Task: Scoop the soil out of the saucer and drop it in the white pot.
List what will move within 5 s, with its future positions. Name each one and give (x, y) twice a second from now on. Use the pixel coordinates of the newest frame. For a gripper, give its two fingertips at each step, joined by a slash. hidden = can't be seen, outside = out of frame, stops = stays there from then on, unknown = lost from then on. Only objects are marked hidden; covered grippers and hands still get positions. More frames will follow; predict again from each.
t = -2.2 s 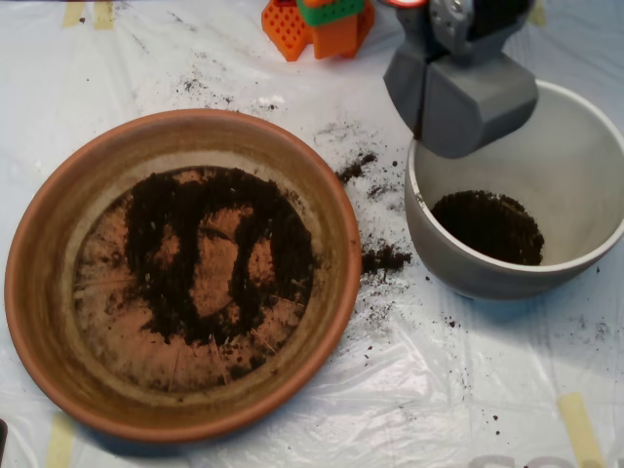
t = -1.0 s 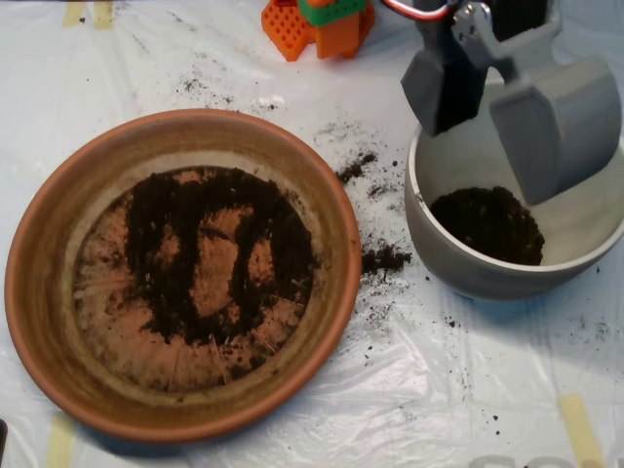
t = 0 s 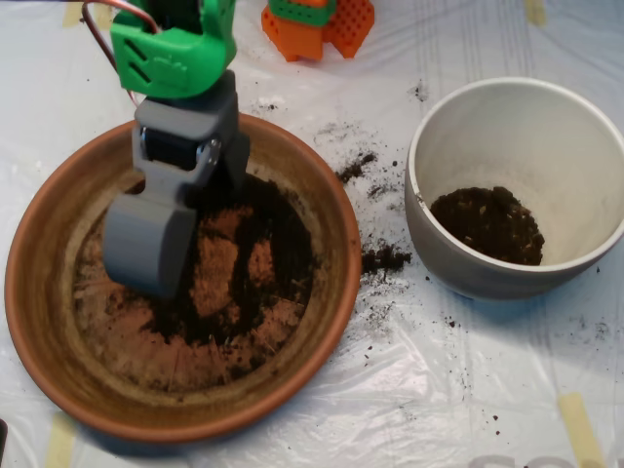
gripper: (206, 201)/(149, 285) (213, 206)/(173, 309) (194, 222)/(161, 320) (171, 237)/(164, 254) (218, 203)/(218, 203) (261, 181)/(261, 181) (379, 147)/(379, 147) (514, 152)/(538, 163) (516, 149)/(604, 190) (407, 162)/(456, 224) (270, 202)/(271, 277)

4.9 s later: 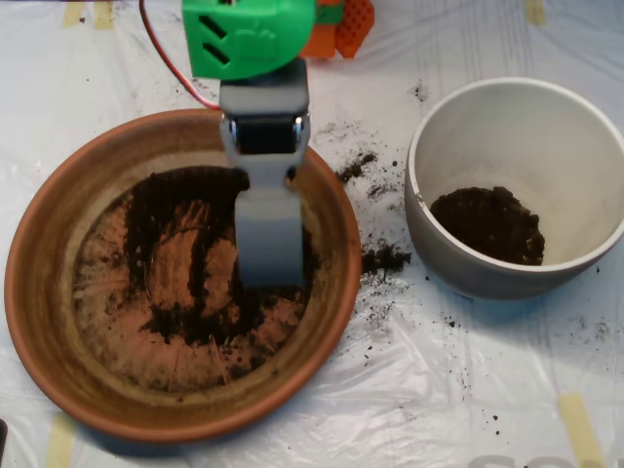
gripper: (275, 200)/(274, 276) (269, 209)/(276, 280) (266, 229)/(286, 306) (269, 222)/(298, 293) (271, 211)/(273, 215) (268, 195)/(268, 195) (297, 176)/(297, 176) (403, 150)/(403, 150) (496, 146)/(564, 182) (491, 142)/(580, 189) (346, 162)/(364, 236)

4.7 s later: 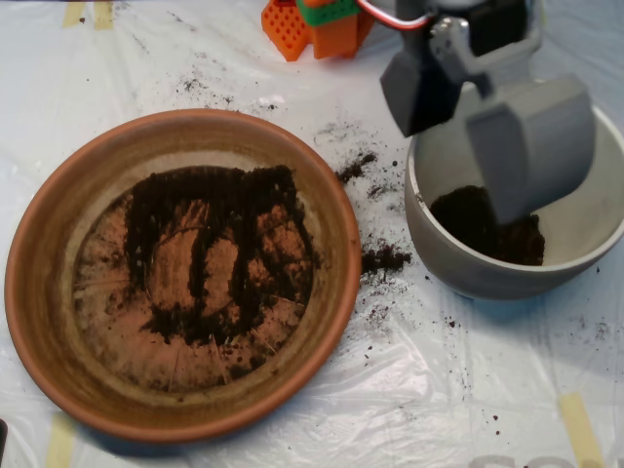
gripper: (453, 140)/(533, 197) (296, 162)/(290, 236) (248, 186)/(222, 279) (254, 198)/(244, 309) (250, 217)/(251, 330) (246, 224)/(246, 301) (236, 199)/(234, 240) (229, 212)/(228, 250) (238, 207)/(238, 209) (252, 199)/(252, 199) (291, 186)/(291, 186)

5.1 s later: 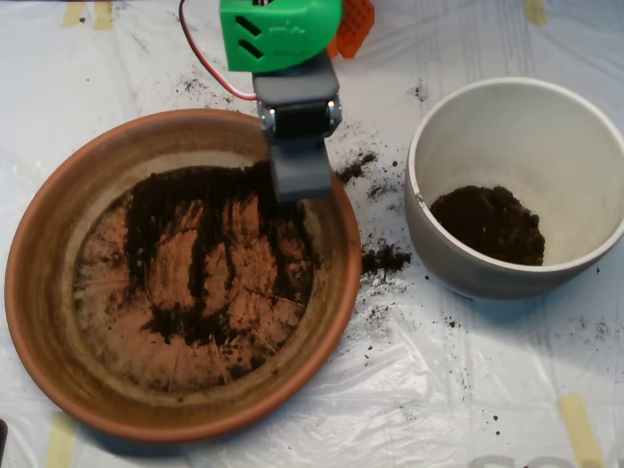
gripper: (299, 184)/(299, 184) (351, 152)/(351, 152) (496, 140)/(502, 142) (493, 139)/(575, 175) (377, 153)/(410, 218) (260, 189)/(245, 284) (241, 186)/(215, 296) (216, 202)/(191, 313) (220, 194)/(203, 307) (208, 216)/(196, 324) (208, 224)/(200, 334)

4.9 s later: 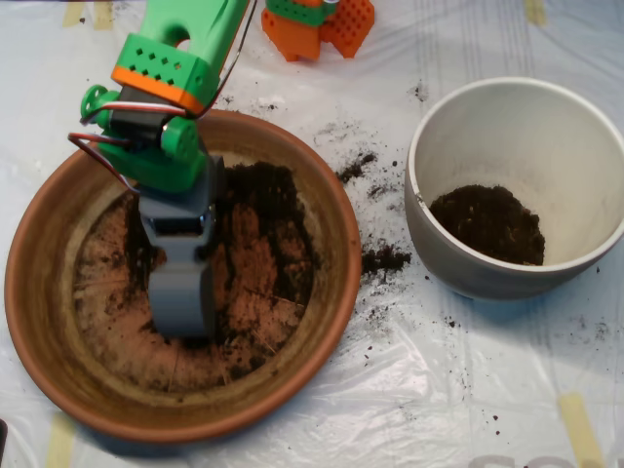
dark soil: (213, 232) (213, 232) (213, 232) (213, 228) (213, 224) (213, 220) stops
gripper: (205, 225)/(194, 334) (218, 228)/(210, 342) (202, 227)/(195, 323) (204, 210)/(200, 294) (203, 214)/(201, 246) (213, 199)/(213, 199) (258, 188)/(258, 188) (318, 169)/(318, 169) (460, 140)/(460, 140) (481, 139)/(575, 186) (404, 150)/(461, 223)

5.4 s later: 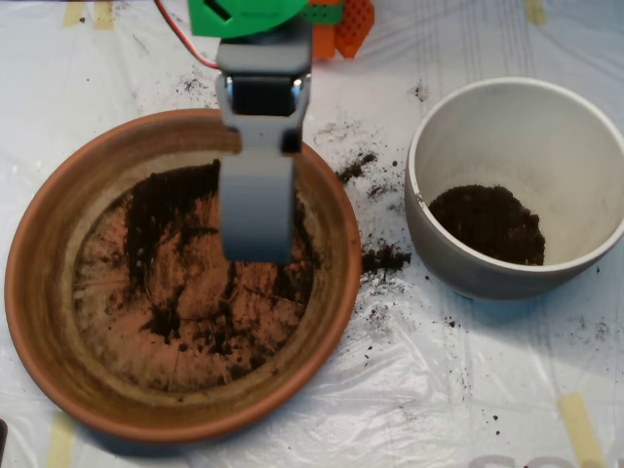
gripper: (271, 170)/(256, 254) (194, 176)/(147, 249) (177, 200)/(132, 274) (157, 212)/(130, 251) (156, 206)/(154, 208) (193, 195)/(193, 195) (269, 165)/(269, 165) (319, 138)/(319, 138) (467, 141)/(467, 141) (505, 143)/(597, 178) (497, 148)/(597, 195)

